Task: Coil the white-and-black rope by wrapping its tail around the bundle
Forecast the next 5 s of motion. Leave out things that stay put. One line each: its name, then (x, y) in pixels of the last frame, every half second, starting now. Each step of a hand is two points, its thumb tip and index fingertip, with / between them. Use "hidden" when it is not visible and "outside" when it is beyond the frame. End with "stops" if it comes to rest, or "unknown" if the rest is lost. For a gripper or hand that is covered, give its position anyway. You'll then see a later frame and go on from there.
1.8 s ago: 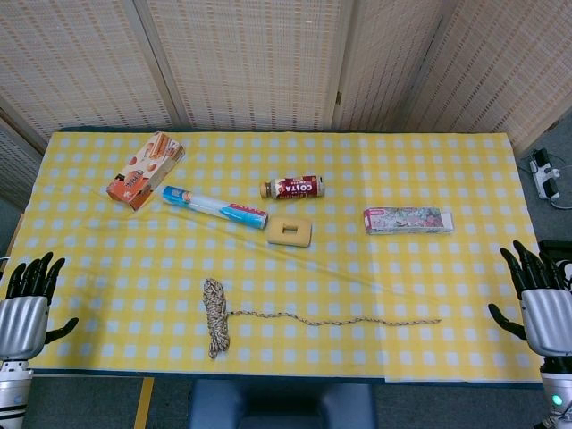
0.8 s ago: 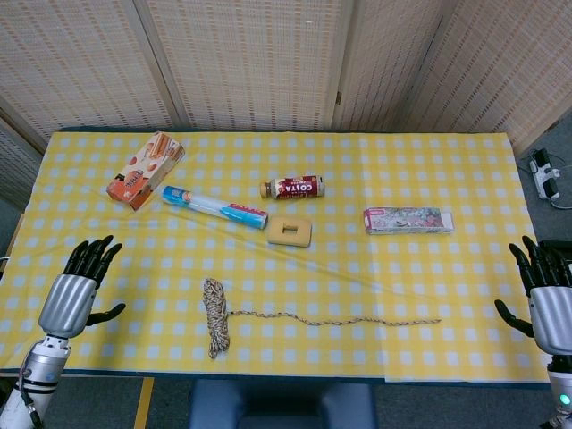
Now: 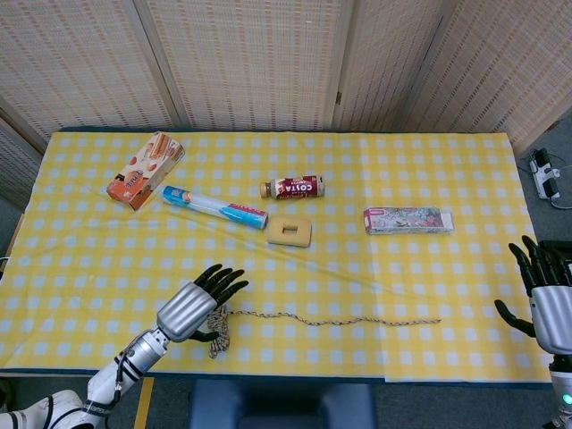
white-and-black rope: (240, 316) (240, 316) (231, 317) (213, 316) (201, 313) (201, 307) (198, 305) (198, 307) (199, 305) (200, 299) (203, 290)
left robot hand: (218, 334)/(248, 282) (240, 334)/(271, 287) (219, 325)/(246, 278) (188, 328)/(207, 278) (165, 329)/(178, 276) (157, 320)/(166, 272) (154, 309)/(157, 281) (162, 314)/(164, 290) (166, 311)/(167, 289) (171, 302)/(171, 284) (178, 292)/(177, 275)
right robot hand: (496, 301)/(509, 244) (497, 303)/(511, 247) (494, 303)/(509, 246) (494, 304)/(509, 246) (494, 304)/(509, 247) (494, 304)/(508, 247) (494, 304)/(508, 248) (494, 305)/(509, 248) (494, 306)/(509, 249) (481, 307)/(492, 250) (432, 315)/(427, 264)

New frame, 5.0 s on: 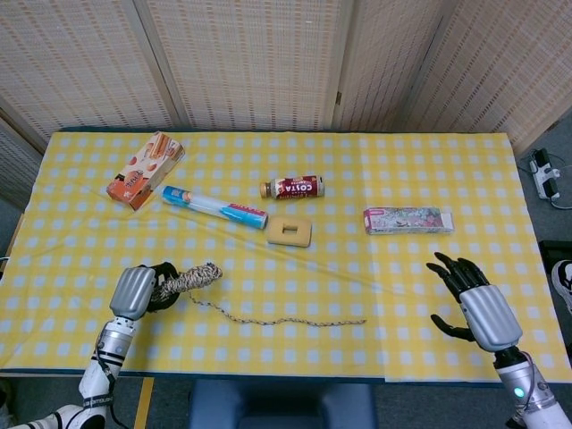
white-and-black rope: (203, 290) (206, 297) (207, 299) (206, 299) (205, 299) (204, 299) (204, 292) (215, 273) (243, 280) (259, 291) (254, 276)
left robot hand: (178, 292)/(177, 275) (181, 299)/(180, 283) (182, 302)/(182, 287) (182, 302)/(181, 287) (180, 303)/(179, 287) (180, 303)/(179, 288) (180, 296)/(178, 280) (194, 277)/(191, 260) (223, 294)/(223, 271) (248, 303)/(252, 283) (248, 288)/(248, 268)
right robot hand: (432, 315)/(427, 264) (374, 326)/(368, 298) (343, 328)/(338, 315) (336, 326)/(332, 319) (334, 326)/(332, 321) (333, 325)/(332, 322) (334, 321)/(333, 317) (325, 316)/(324, 313) (317, 263)/(316, 258) (256, 231)/(254, 225) (223, 242)/(222, 238)

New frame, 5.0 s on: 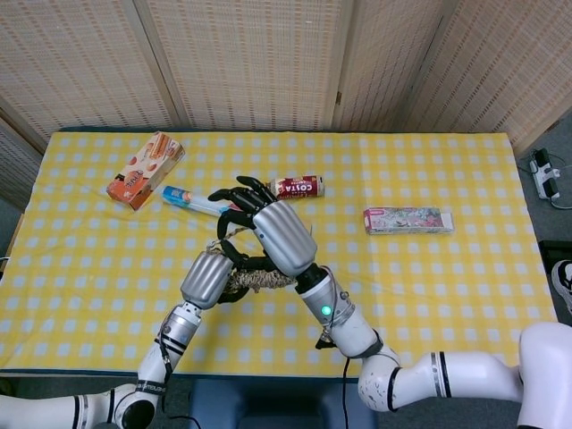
white-and-black rope: (254, 276) (237, 258) (230, 257) (230, 248) (226, 237) (223, 231) (230, 235) (250, 258) (261, 276) (255, 270) (239, 257)
left robot hand: (248, 288)/(248, 268) (227, 273)/(225, 256) (218, 273)/(215, 254) (220, 260)/(215, 242) (218, 249)/(210, 230) (215, 243)/(205, 222) (220, 251)/(211, 227) (235, 275)/(231, 250) (246, 290)/(246, 268) (241, 284)/(241, 264) (231, 269)/(229, 250)
right robot hand: (223, 242)/(222, 238) (256, 231)/(255, 226) (271, 245)/(269, 240) (267, 277)/(264, 272) (283, 286)/(281, 282) (308, 272)/(307, 267) (318, 259)/(316, 254) (304, 253)/(303, 249) (282, 241)/(281, 236) (264, 246)/(263, 241) (255, 264)/(253, 259)

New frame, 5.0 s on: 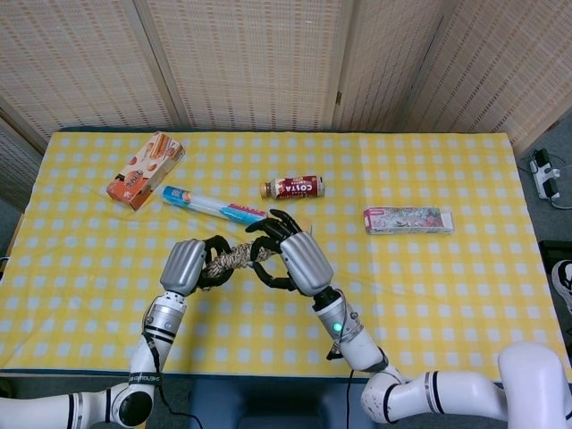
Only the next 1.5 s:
white-and-black rope: (239, 257) (228, 243) (217, 235) (206, 233)
left robot hand: (231, 269)/(229, 250) (219, 256)/(214, 237) (208, 248)/(203, 229) (199, 247)/(194, 229)
right robot hand: (255, 264)/(253, 259) (269, 277)/(259, 263) (296, 278)/(281, 246) (366, 276)/(352, 234)

